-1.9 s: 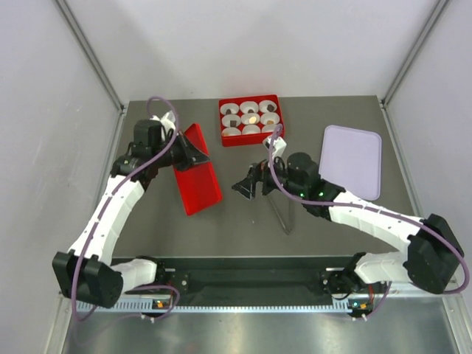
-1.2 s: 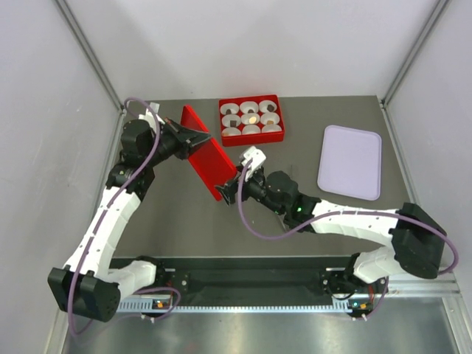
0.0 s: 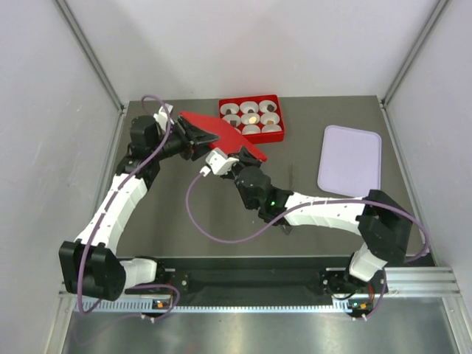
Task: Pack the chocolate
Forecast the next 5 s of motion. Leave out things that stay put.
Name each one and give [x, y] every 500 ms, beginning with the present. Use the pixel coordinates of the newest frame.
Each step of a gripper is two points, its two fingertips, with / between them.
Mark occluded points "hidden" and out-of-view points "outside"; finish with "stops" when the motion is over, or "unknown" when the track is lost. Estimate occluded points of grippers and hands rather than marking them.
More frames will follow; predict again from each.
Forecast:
red box lid: [223, 139] [224, 133] [231, 118] [237, 110] [239, 106] [242, 103] [243, 102] [240, 109] [238, 118] stops
robot's left gripper: [215, 145]/[219, 136] [221, 146]/[221, 144] [222, 134]/[223, 133] [225, 126]/[225, 126] [227, 124]/[227, 123] [228, 126]/[228, 125] [228, 123]/[230, 118] [228, 128]/[231, 122] [226, 118]/[226, 117] stops
robot's right gripper: [240, 147]/[241, 147] [232, 166]/[248, 146] [256, 155]/[274, 143] [268, 139]/[278, 138] [269, 135]/[276, 137] [279, 129]/[279, 129] [274, 114]/[274, 114] [276, 118]/[276, 118] [278, 128]/[278, 129] [263, 128]/[263, 134] [255, 133]/[255, 133]

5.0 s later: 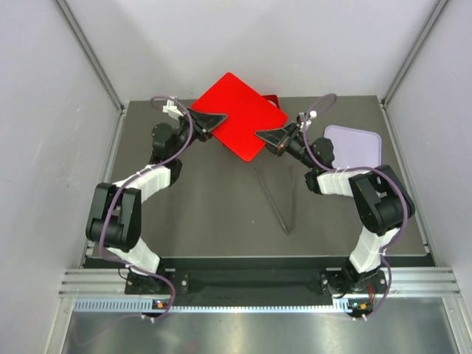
red box lid: [238, 117] [247, 115] [255, 113] [250, 117] [254, 119] [251, 113] [251, 111] [250, 110] [251, 108] [253, 106] [255, 105]
robot's left gripper: [225, 117]/[225, 114] [202, 125]/[208, 118] [212, 114]/[217, 109] [218, 118]/[220, 116] [225, 121]/[225, 120] [222, 116]/[222, 115] [223, 114]/[223, 113] [221, 115]/[222, 113] [219, 119]/[223, 116] stops
robot's right gripper: [256, 132]/[256, 132] [282, 111]/[282, 111] [278, 119]/[278, 120] [272, 124]/[271, 124] [272, 121]/[275, 128] [275, 121]/[278, 127] [277, 114]/[277, 115] [274, 114]/[275, 115] [274, 114]/[274, 115] [279, 114]/[279, 115] [278, 106]/[278, 107]

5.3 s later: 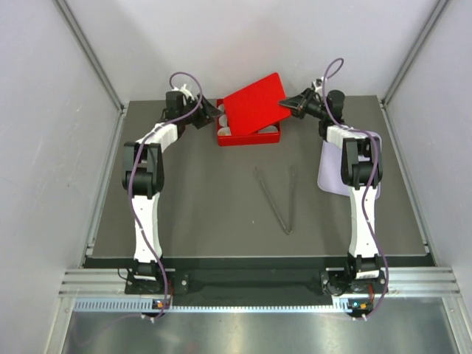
red box lid: [257, 105] [255, 98] [248, 101] [244, 107] [245, 109] [246, 111] [249, 113] [250, 115] stops
robot's left gripper: [213, 120]/[222, 113] [212, 114]/[221, 107] [203, 113]/[210, 106] [207, 118]/[213, 111] [211, 124]/[215, 118] [214, 121]/[217, 117] [218, 120]/[221, 116] stops
robot's right gripper: [278, 103]/[278, 104] [279, 96]/[279, 97] [270, 99]/[270, 100] [266, 106]/[265, 107] [266, 110]/[266, 110] [268, 111]/[268, 112] [274, 111]/[273, 115] [279, 112]/[280, 118] [283, 113]/[285, 119] [281, 119]/[284, 123] [282, 122]/[283, 123]

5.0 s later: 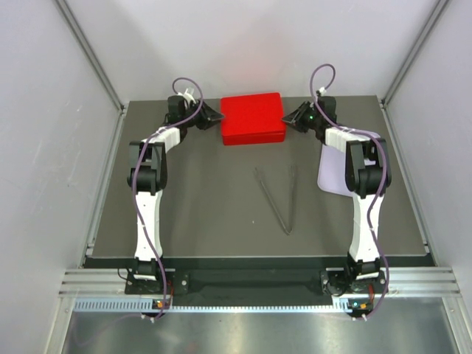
robot's left gripper: [221, 120]/[224, 116] [220, 125]/[224, 120] [220, 121]/[224, 117] [231, 114]/[234, 110] [226, 119]/[231, 115] [221, 122]/[227, 119] [219, 122]/[223, 120] [218, 122]/[218, 122] [220, 123]/[220, 123] [222, 124]/[222, 124] [218, 126]/[218, 126]
robot's right gripper: [282, 122]/[283, 123] [282, 124]/[284, 125] [282, 124]/[284, 126] [281, 125]/[285, 129] [283, 126]/[285, 128] [283, 126]/[286, 129] [283, 126]/[286, 129] stops

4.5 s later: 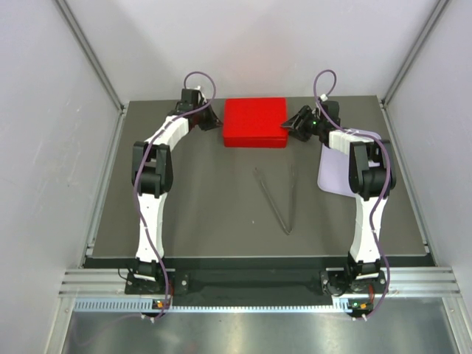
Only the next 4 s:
robot's left gripper: [221, 125]/[221, 125] [219, 125]/[219, 125] [225, 125]/[225, 125] [225, 126]/[225, 126] [225, 126]/[225, 126] [223, 117]/[223, 117] [231, 120]/[231, 120] [234, 121]/[234, 121] [239, 127]/[259, 129]
robot's right gripper: [282, 126]/[287, 132] [281, 126]/[287, 132] [284, 126]/[289, 131] [286, 129]/[289, 133] [286, 128]/[290, 133] [292, 110]/[292, 110] [276, 109]/[276, 109] [278, 114]/[279, 114] [299, 119]/[320, 122]

